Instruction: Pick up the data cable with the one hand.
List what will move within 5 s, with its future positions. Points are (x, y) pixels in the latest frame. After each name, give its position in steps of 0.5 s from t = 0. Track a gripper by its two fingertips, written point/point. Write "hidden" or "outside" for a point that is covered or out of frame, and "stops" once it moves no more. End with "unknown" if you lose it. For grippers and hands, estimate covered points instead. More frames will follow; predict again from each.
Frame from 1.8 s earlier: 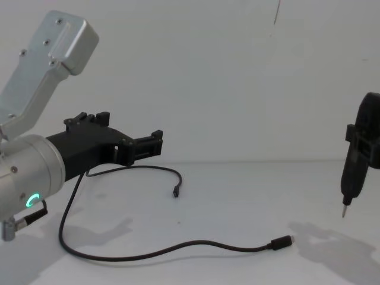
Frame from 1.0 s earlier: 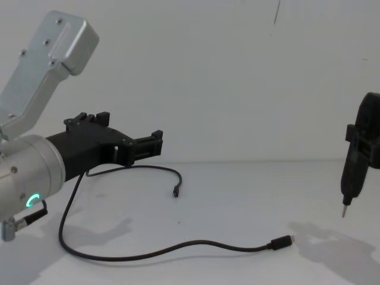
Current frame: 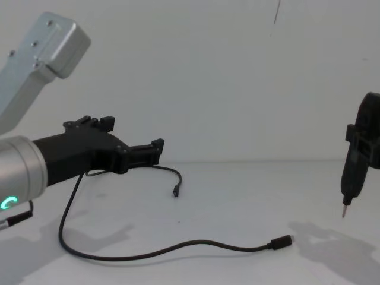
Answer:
black data cable: (151, 225) (151, 225) (151, 225) (151, 225) (151, 225) (151, 225) (150, 224) (150, 223) (149, 221) (146, 219) (144, 215)
robot's left gripper: (117, 116)/(163, 141) (121, 125)/(158, 154) (133, 145)/(163, 175) (151, 157)/(178, 187) (164, 173)/(187, 206) (180, 193)/(203, 227) (188, 207)/(213, 240) (192, 215)/(219, 246) (197, 222)/(217, 243) (202, 229)/(209, 236) (203, 226)/(205, 228)

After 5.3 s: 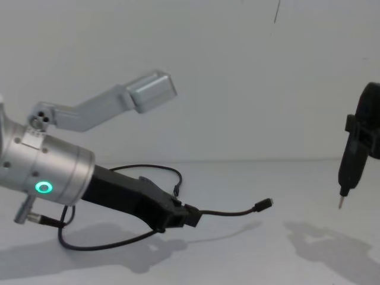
black data cable: (145, 210) (127, 201) (115, 197) (111, 196) stops
black voltage tester pen: (359, 140) (356, 120) (334, 119) (308, 121) (286, 121) (278, 119) (274, 117) (276, 117) (280, 120) (279, 123) (277, 124)
robot's left gripper: (200, 214)/(202, 216) (166, 199)/(167, 202) (143, 193)/(144, 195) (136, 191)/(136, 194) stops
robot's right gripper: (353, 123)/(368, 121) (354, 101)/(368, 100) (333, 97)/(346, 99) (300, 105)/(311, 109) (284, 100)/(294, 104) (274, 97)/(283, 102) (272, 95)/(281, 100) (275, 95)/(284, 101) (279, 99)/(288, 104) (278, 102)/(287, 107) (275, 103)/(284, 108)

